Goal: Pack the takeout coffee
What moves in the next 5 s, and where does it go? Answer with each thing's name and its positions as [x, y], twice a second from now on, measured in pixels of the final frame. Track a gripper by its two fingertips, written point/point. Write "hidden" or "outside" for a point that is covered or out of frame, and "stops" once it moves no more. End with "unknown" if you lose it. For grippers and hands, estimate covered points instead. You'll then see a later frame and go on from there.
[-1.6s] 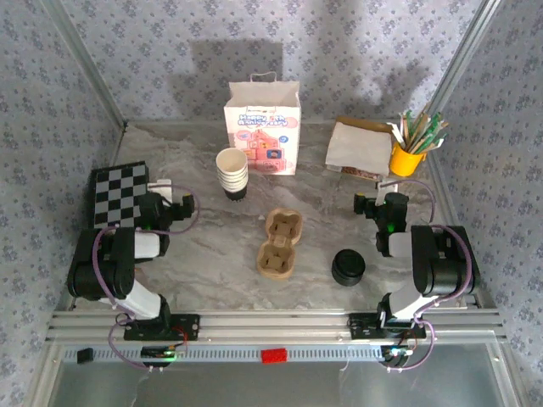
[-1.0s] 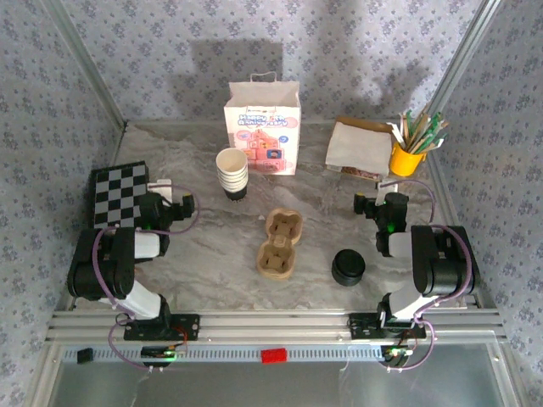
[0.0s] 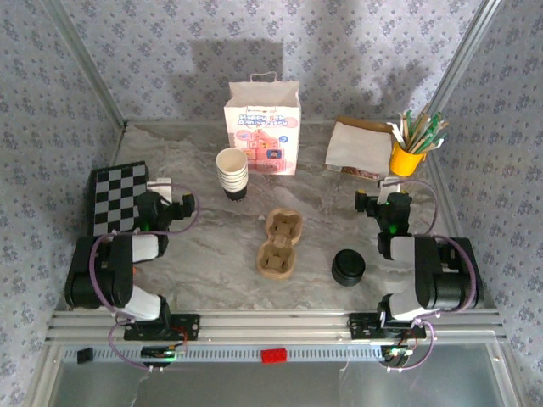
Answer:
stack of paper cups: [232, 176] [232, 176] [232, 176] [232, 176] [232, 176] [232, 176] [227, 177] [211, 179] [192, 181] [183, 183] [180, 183]
single paper coffee cup: [232, 168] [232, 168] [232, 168] [232, 168] [232, 168] [231, 168] [225, 168] [209, 169] [190, 171] [180, 169] [176, 158]
robot's left gripper: [157, 195]/[186, 194] [155, 184]/[183, 180] [150, 188]/[175, 173] [185, 164]/[206, 157] [209, 162]/[221, 161] [217, 160]/[217, 160] [212, 161]/[212, 161] [193, 162]/[193, 162] [167, 167]/[167, 167] [164, 165]/[164, 165] [155, 158]/[155, 158]
robot's right gripper: [363, 191]/[392, 192] [381, 175]/[410, 186] [353, 183]/[381, 192] [303, 190]/[332, 190] [298, 190]/[328, 190] [297, 192]/[327, 192] [296, 193]/[326, 193] [294, 192]/[324, 192] [293, 194]/[322, 193] [290, 191]/[319, 191] [292, 186]/[321, 186]

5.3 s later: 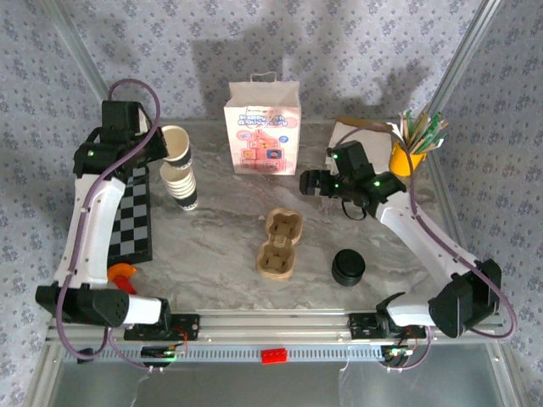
single paper coffee cup: [176, 147] [260, 178] [333, 206] [349, 214] stops
black cup lid: [349, 263] [349, 263] [349, 263] [349, 263] [349, 263] [349, 263] [349, 263] [349, 263] [349, 259] [352, 237] [355, 216]
robot's left gripper: [154, 145]/[155, 145] [231, 159]/[231, 159] [325, 194]/[325, 194] [338, 201]/[339, 201] [334, 199]/[340, 202] [319, 196]/[328, 201] [297, 207]/[307, 211] [295, 207]/[306, 211] [294, 206]/[304, 209] [292, 201]/[303, 203] [291, 190]/[302, 191]
robot's right gripper: [305, 182]/[336, 184] [347, 185]/[377, 195] [375, 200]/[401, 218] [378, 203]/[402, 223] [377, 202]/[402, 221] [365, 210]/[394, 225] [343, 253]/[374, 261] [337, 256]/[364, 263] [339, 257]/[362, 263] [345, 243]/[370, 249] [345, 208]/[370, 213]

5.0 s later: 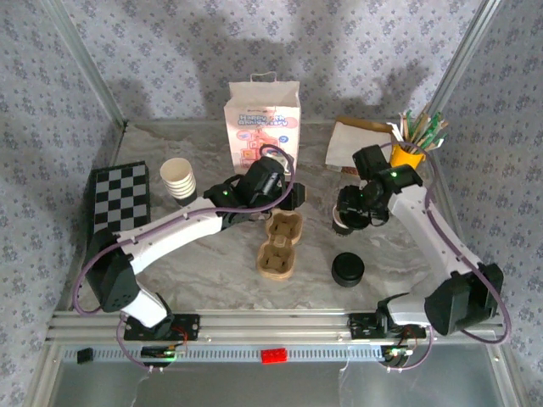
robot's left gripper: [291, 190]/[302, 191] [290, 190]/[301, 190] [290, 190]/[300, 190] [290, 191]/[300, 191] [317, 199]/[327, 198] [332, 204]/[342, 203] stops
robot's right gripper: [345, 207]/[370, 212] [340, 202]/[364, 206] [337, 204]/[362, 208] [334, 204]/[364, 208] [352, 204]/[374, 214] [356, 213]/[365, 217] [353, 213]/[360, 217] [354, 213]/[365, 219] [357, 207]/[365, 211] [358, 212]/[361, 214] [356, 214]/[360, 216]

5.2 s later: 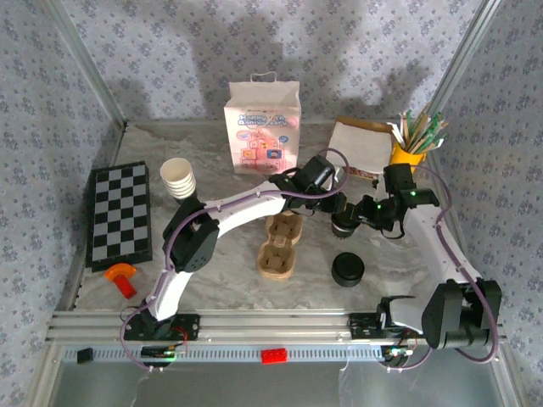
robot's left gripper: [335, 203]/[342, 204] [337, 203]/[347, 205] [332, 206]/[341, 207] [331, 212]/[339, 213] [332, 213]/[339, 214] [331, 215]/[336, 216] [333, 213]/[340, 214] [335, 208]/[342, 210] [336, 209]/[343, 210] [338, 206]/[345, 208] [344, 197]/[353, 200]
robot's right gripper: [354, 218]/[360, 220] [350, 226]/[359, 231] [351, 222]/[360, 226] [351, 223]/[359, 227] [351, 225]/[358, 229] [349, 226]/[356, 229] [352, 224]/[362, 229] [363, 214]/[371, 219] [363, 215]/[365, 216] [361, 218]/[364, 220] [356, 220]/[362, 226]

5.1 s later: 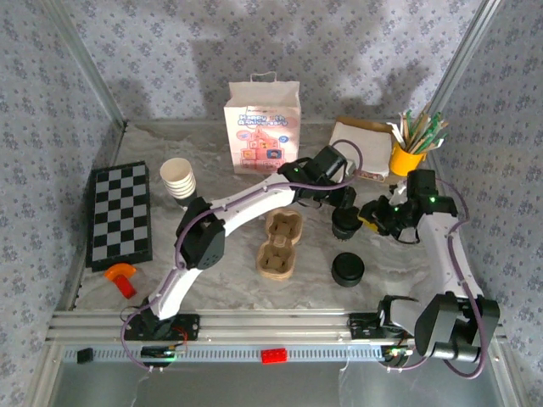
robot's left gripper: [341, 196]/[350, 199] [329, 214]/[339, 216] [331, 215]/[339, 216] [327, 204]/[338, 206] [276, 206]/[288, 209] [225, 222]/[238, 223] [212, 227]/[226, 226] stops
robot's right gripper: [359, 217]/[365, 223] [360, 215]/[364, 218] [359, 216]/[362, 218] [360, 207]/[368, 212] [331, 210]/[350, 214] [283, 232]/[306, 233] [271, 236]/[287, 238] [273, 240]/[287, 242] [276, 240]/[285, 242] [278, 236]/[287, 237] [278, 234]/[287, 233]

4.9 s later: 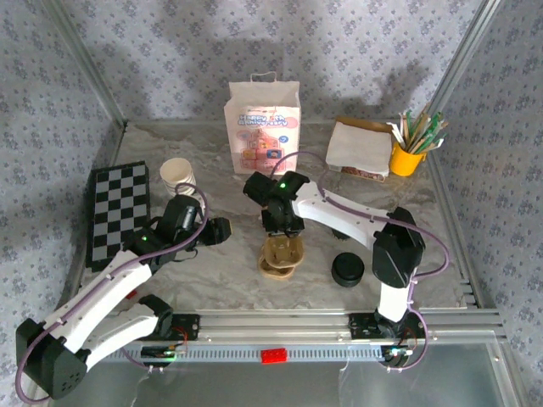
brown pulp cup carrier: [282, 232] [282, 232] [283, 232] [294, 223] [330, 215] [349, 212] [351, 211] [350, 209] [349, 206] [348, 197] [346, 188]
stack of brown pulp cup carriers: [280, 245] [280, 245] [280, 245] [280, 245] [280, 245] [280, 245] [273, 245] [241, 251] [209, 256] stops
robot's left gripper: [213, 228]/[227, 226] [214, 229]/[228, 227] [215, 228]/[229, 225] [221, 223]/[235, 221] [271, 236]/[284, 238] [304, 241]/[314, 243] [291, 240]/[301, 243] [247, 243]/[257, 245] [220, 245]/[231, 245] [227, 177]/[244, 174] [210, 129]/[229, 123]
robot's right gripper: [278, 233]/[287, 232] [277, 236]/[288, 233] [277, 236]/[287, 234] [285, 226]/[293, 225] [328, 214]/[336, 215] [344, 213]/[352, 215] [347, 212]/[355, 214] [345, 209]/[353, 211] [344, 206]/[352, 208] [345, 194]/[353, 196] [343, 186]/[351, 188]

